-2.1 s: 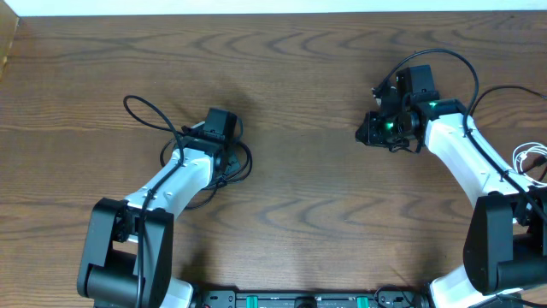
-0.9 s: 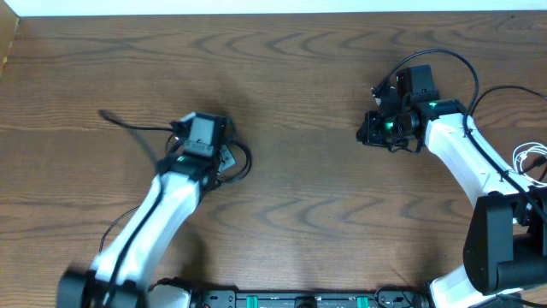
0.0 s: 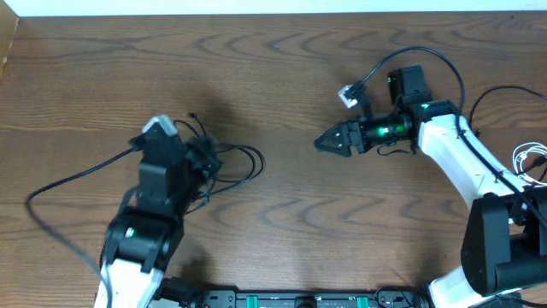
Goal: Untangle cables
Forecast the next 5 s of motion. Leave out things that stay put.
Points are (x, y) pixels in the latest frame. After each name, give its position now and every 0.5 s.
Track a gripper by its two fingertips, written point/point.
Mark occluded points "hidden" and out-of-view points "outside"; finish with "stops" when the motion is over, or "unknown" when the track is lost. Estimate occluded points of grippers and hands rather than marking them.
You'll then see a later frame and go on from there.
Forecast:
black cable: (219, 163) (223, 177) (229, 184) (229, 186) (227, 186) (227, 186) (233, 184) (242, 177) (248, 162) (252, 167) (239, 180)
robot's left gripper: (208, 139)/(209, 138) (249, 164)/(250, 163) (259, 185)/(275, 175) (231, 171)/(248, 157) (176, 185)/(196, 171) (158, 188)/(179, 175) stops
robot's right gripper: (316, 143)/(329, 138) (307, 150)/(323, 140) (308, 149)/(326, 139) (302, 152)/(319, 140) (271, 159)/(300, 146) (249, 169)/(275, 156) (276, 158)/(276, 158) (286, 140)/(286, 140) (302, 92)/(302, 92) (293, 113)/(293, 113) (251, 162)/(257, 157)

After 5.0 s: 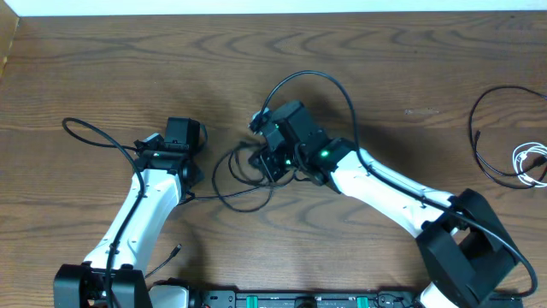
black cable: (239, 180) (239, 180) (234, 181) (235, 181) (239, 181) (256, 174) (272, 167) (274, 167) (275, 169) (280, 170) (285, 171)
robot's left gripper: (161, 188)/(181, 174) (158, 189)/(179, 174) (148, 197)/(165, 179) (151, 197)/(168, 179) (152, 197)/(169, 179) (157, 193)/(174, 175) (159, 198)/(177, 181) (161, 195)/(178, 178) (165, 205)/(180, 188) (173, 200)/(181, 190) (201, 195)/(201, 194)
robot's right gripper: (251, 162)/(257, 157) (242, 175)/(252, 164) (236, 194)/(246, 172) (246, 197)/(253, 175) (249, 188)/(249, 188) (286, 159)/(286, 159) (288, 151)/(288, 151) (282, 161)/(291, 154) (283, 162)/(295, 153) (281, 165)/(298, 152) (276, 172)/(295, 159)

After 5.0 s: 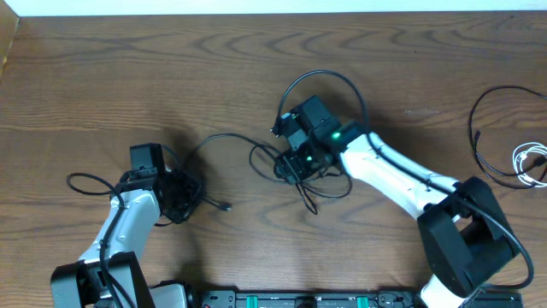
black cable: (285, 171) (315, 180) (328, 192) (329, 190) (330, 189) (333, 190) (332, 190) (322, 186) (308, 184) stops
robot's left gripper: (201, 195)/(201, 194) (243, 189)/(243, 188) (259, 192)/(264, 186) (252, 196)/(268, 183) (227, 188)/(248, 175) (224, 182)/(238, 174) (224, 183)/(238, 175) (225, 186)/(237, 179) (228, 189)/(235, 185) stops
robot's right gripper: (276, 172)/(295, 159) (278, 172)/(297, 161) (272, 174)/(290, 164) (292, 168)/(311, 162) (315, 200)/(346, 192) (313, 202)/(343, 197) (300, 194)/(325, 192) (288, 179)/(307, 178) (271, 174)/(281, 171) (262, 180)/(283, 171) (288, 180)/(328, 173)

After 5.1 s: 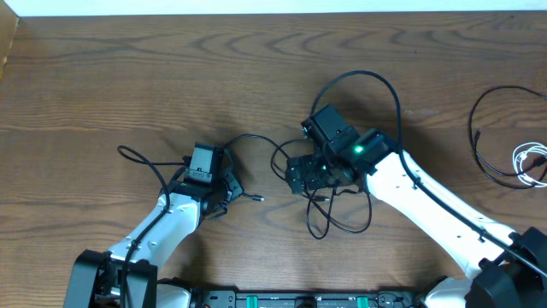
black cable: (311, 186) (311, 186) (308, 186) (304, 186) (299, 186) (292, 171) (287, 165) (283, 168) (277, 171) stops
robot's left gripper: (230, 189)/(234, 186) (230, 189)/(234, 186) (230, 189)/(234, 186) (230, 189)/(234, 186) (230, 189)/(234, 186) (230, 189)/(234, 187) (255, 198)/(258, 196) (267, 195)/(274, 190) (217, 198)/(231, 186) (191, 207)/(205, 195) (202, 207)/(207, 203)
robot's right gripper: (291, 180)/(331, 176) (294, 173)/(327, 194) (298, 180)/(312, 198) (295, 183)/(307, 203) (294, 191)/(301, 202) (300, 179)/(300, 179) (288, 168)/(288, 168) (278, 171)/(301, 166) (277, 161)/(306, 145) (252, 194)/(276, 165) (256, 202)/(281, 177)

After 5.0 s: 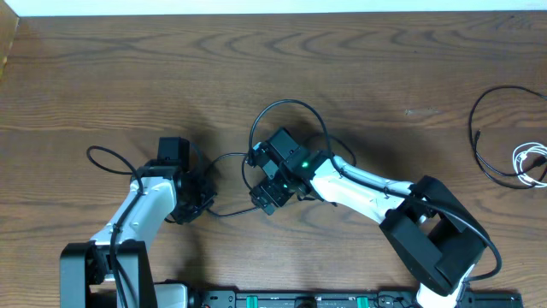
robot's left gripper: (203, 206)/(208, 202) (214, 200)/(217, 197) (214, 197)/(218, 194) (214, 197)/(217, 194) (211, 198)/(219, 192) (200, 201)/(214, 186) (195, 203)/(209, 187) (195, 200)/(208, 184) (197, 194)/(203, 188) (206, 199)/(211, 194) (218, 199)/(223, 194)
robot's right gripper: (255, 202)/(279, 177) (238, 212)/(257, 190) (238, 218)/(251, 195) (245, 210)/(253, 191) (248, 201)/(248, 201) (249, 204)/(249, 204) (253, 190)/(253, 190) (238, 188)/(243, 181) (230, 204)/(248, 178) (237, 210)/(258, 188) (226, 215)/(245, 196)

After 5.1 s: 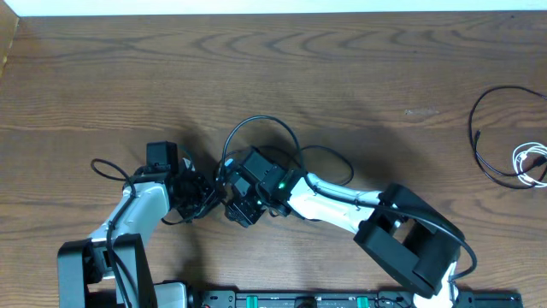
black cable: (275, 173) (275, 173) (275, 173) (275, 174) (269, 179) (263, 184) (263, 184) (259, 185) (258, 186) (258, 189) (258, 193)
robot's left gripper: (219, 200)/(224, 194) (229, 202)/(233, 197) (234, 203)/(237, 198) (234, 195)/(241, 184) (220, 192)/(232, 176) (218, 188)/(228, 173) (207, 185)/(216, 171) (194, 191)/(205, 177) (179, 186)/(192, 172) (159, 221)/(173, 206) (175, 225)/(184, 215)
robot's right gripper: (228, 215)/(242, 200) (231, 216)/(242, 201) (235, 211)/(242, 202) (241, 202)/(241, 202) (240, 190)/(240, 190) (236, 183)/(236, 183) (238, 185)/(238, 185) (237, 187)/(237, 187) (237, 197)/(240, 193) (230, 207)/(243, 190) (223, 217)/(238, 195)

